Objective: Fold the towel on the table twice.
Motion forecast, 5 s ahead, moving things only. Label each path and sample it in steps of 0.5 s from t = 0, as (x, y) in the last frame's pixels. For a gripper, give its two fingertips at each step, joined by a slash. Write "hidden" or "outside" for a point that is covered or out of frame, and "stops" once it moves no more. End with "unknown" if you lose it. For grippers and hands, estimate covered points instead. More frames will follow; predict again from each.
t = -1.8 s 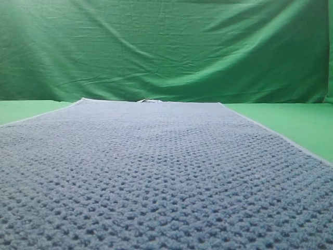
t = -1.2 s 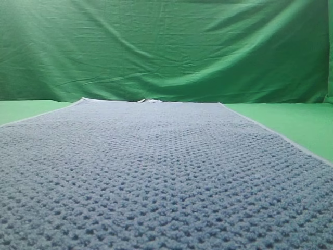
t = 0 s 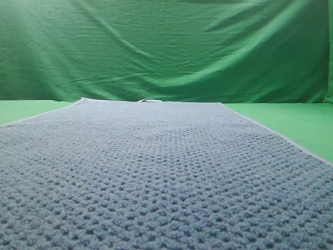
blue knitted towel: (166, 174) (166, 174) (166, 174) (166, 174) (166, 174) (166, 174) (166, 174) (166, 174) (166, 174) (166, 174) (162, 153)
left black gripper: outside outside outside outside (2, 87)/(12, 85) (13, 94)/(30, 93) (9, 107)/(37, 106) (2, 121)/(42, 121) (11, 122)/(41, 125) (23, 122)/(36, 125) (31, 74)/(39, 76)
right black gripper: outside outside outside (305, 43)/(316, 44) (263, 83)/(272, 83) (234, 98)/(267, 98) (225, 110)/(268, 109) (218, 121)/(270, 121) (219, 125)/(254, 121) (224, 124)/(237, 120) (218, 83)/(226, 80)

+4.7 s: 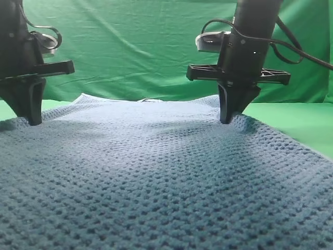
blue knitted towel: (165, 173) (155, 129) (133, 55) (147, 53) (154, 56) (160, 58) (164, 67) (164, 82) (163, 97) (160, 110) (157, 123)
left black gripper: (26, 122)/(35, 124) (32, 61)/(41, 64) outside outside outside outside outside outside (3, 51)/(18, 48) (14, 75)/(43, 71) (24, 100)/(67, 95)
right black gripper: (225, 123)/(233, 120) (216, 73)/(224, 70) outside outside outside outside outside outside (278, 44)/(292, 43) (253, 71)/(277, 68) (229, 97)/(261, 94)

